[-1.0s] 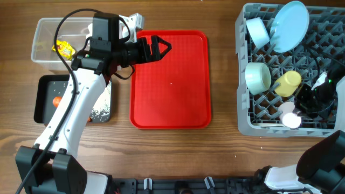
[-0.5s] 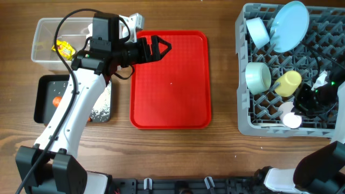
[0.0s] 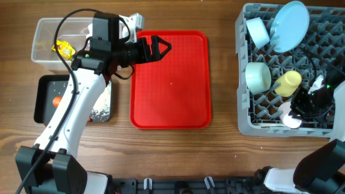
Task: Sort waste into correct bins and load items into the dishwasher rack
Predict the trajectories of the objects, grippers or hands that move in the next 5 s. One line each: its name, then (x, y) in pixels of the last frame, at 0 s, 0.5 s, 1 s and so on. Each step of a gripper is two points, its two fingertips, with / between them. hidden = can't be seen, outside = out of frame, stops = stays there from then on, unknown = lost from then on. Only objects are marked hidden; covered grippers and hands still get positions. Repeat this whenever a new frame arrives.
robot's left gripper: (150, 50)/(170, 47) (150, 50)/(170, 47) (150, 50)/(170, 47) (150, 50)/(170, 47) (150, 50)/(170, 47) (150, 50)/(170, 47) (150, 50)/(170, 46) (150, 50)/(170, 47) (150, 50)/(170, 47) (128, 52)/(155, 59) (93, 87)/(123, 94)
robot's right gripper: (290, 114)/(292, 116) (295, 114)/(298, 116) (299, 98)/(305, 103) (303, 70)/(314, 77) (308, 90)/(344, 108) (268, 84)/(310, 71) (235, 103)/(263, 95) stops

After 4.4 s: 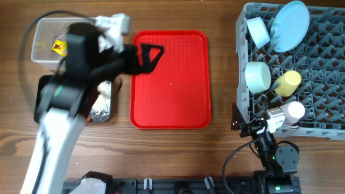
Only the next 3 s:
robot's left gripper: (138, 48)/(162, 49) (91, 80)/(123, 88) (95, 98)/(122, 101) (96, 102)/(122, 104) stops

